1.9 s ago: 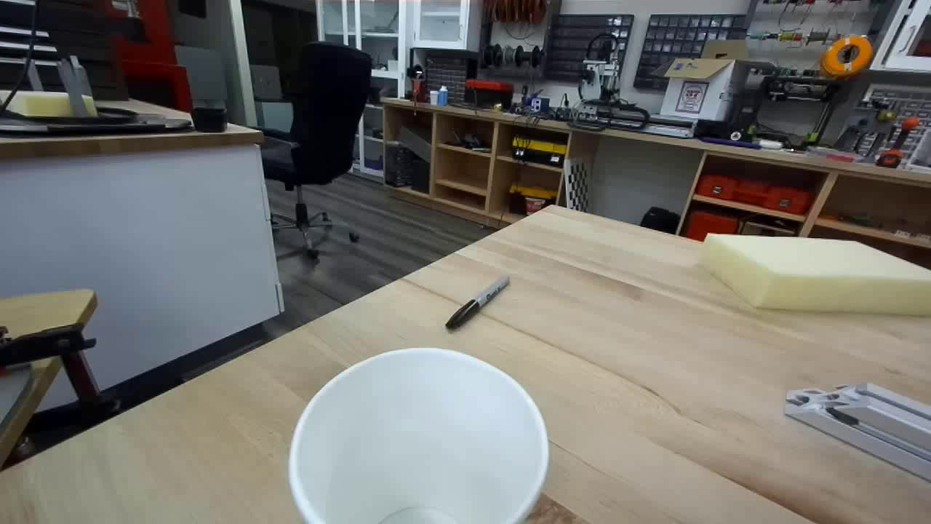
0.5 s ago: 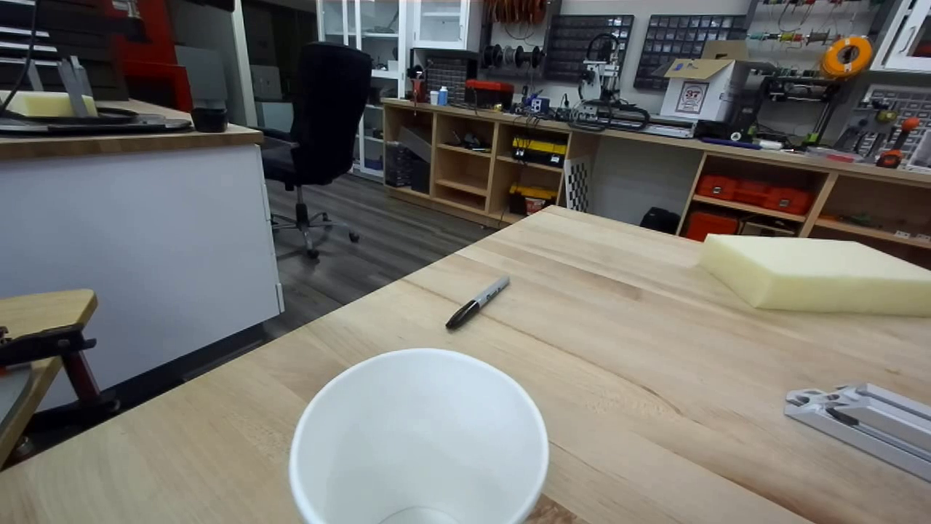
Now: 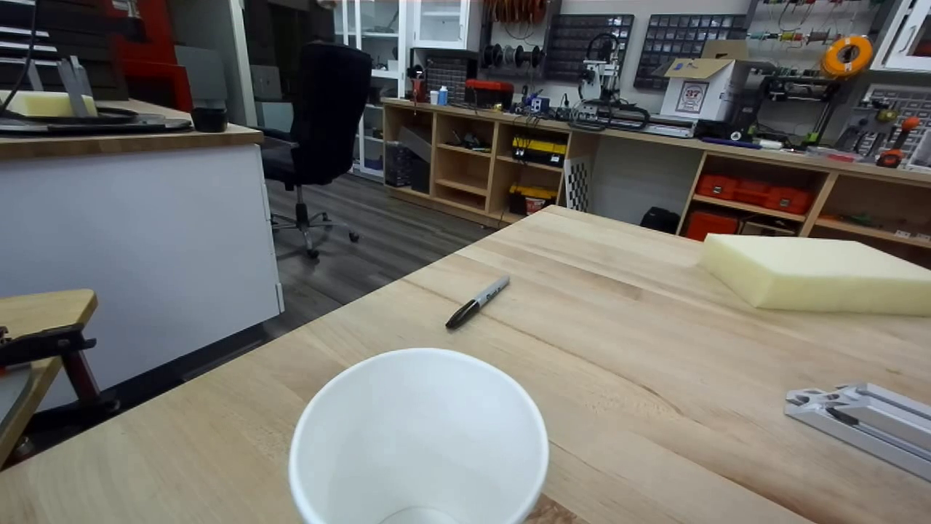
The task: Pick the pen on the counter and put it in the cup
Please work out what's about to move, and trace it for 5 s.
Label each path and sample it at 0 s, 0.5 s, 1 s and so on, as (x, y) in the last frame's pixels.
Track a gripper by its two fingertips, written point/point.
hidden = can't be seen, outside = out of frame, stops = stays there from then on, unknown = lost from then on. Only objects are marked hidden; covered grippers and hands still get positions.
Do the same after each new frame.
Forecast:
black and grey marker pen: (479, 303) (479, 303) (479, 303) (479, 303) (479, 303) (479, 303) (479, 303) (486, 304) (497, 306) stops
black two-finger gripper: outside (301, 79)/(388, 76) (309, 63)/(395, 62) (345, 122)/(433, 128) (387, 193)/(477, 207) (428, 263)/(521, 286) (451, 284)/(538, 310) (472, 299)/(542, 323) (484, 305)/(519, 318) (486, 308)/(502, 314) (490, 311)/(507, 317)

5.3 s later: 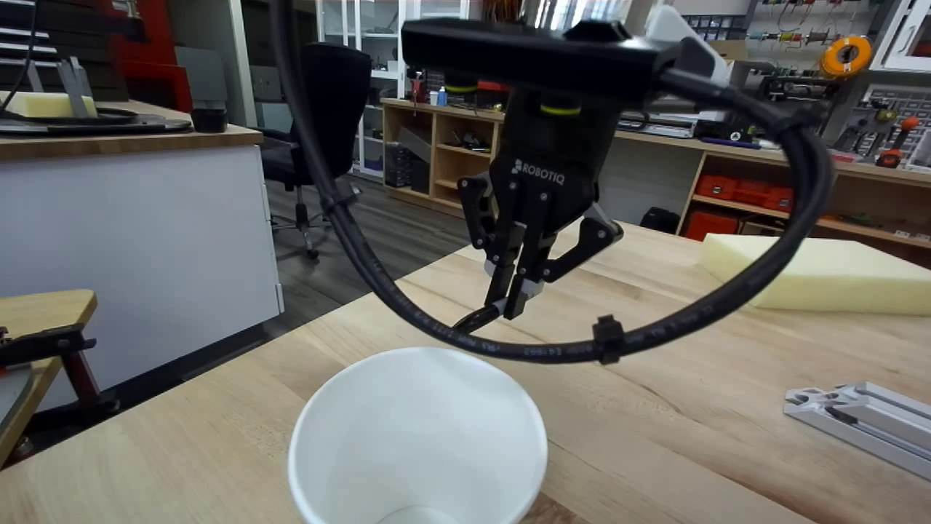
black and grey marker pen: (490, 311) (482, 272) (484, 269) (491, 263) (498, 256) (503, 250) (504, 248) (505, 246) (504, 244) stops
black two-finger gripper: (492, 313)/(509, 319) (482, 278)/(502, 284) (484, 274)/(508, 279) (492, 266)/(518, 272) (500, 258)/(528, 264) (506, 251)/(537, 257) (507, 250)/(539, 255) (508, 248)/(541, 252) (506, 245)/(540, 249) (504, 241)/(539, 246) (502, 237)/(538, 243)

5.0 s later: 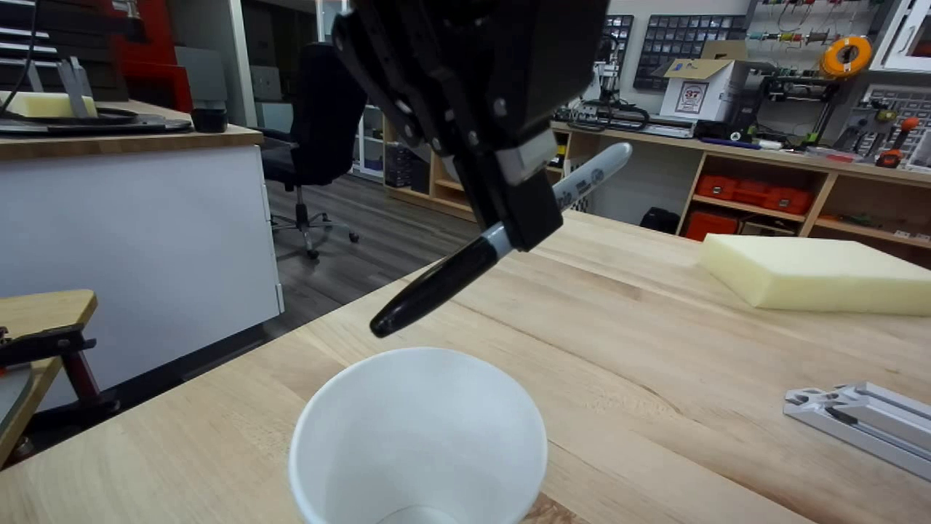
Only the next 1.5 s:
black and grey marker pen: (503, 239) (503, 305) (503, 371) (450, 478)
white paper cup: (419, 451) (429, 445) (439, 439) (430, 445)
black two-finger gripper: (502, 237)/(538, 243) (498, 228)/(548, 234) (494, 220)/(557, 225) (471, 197)/(605, 214)

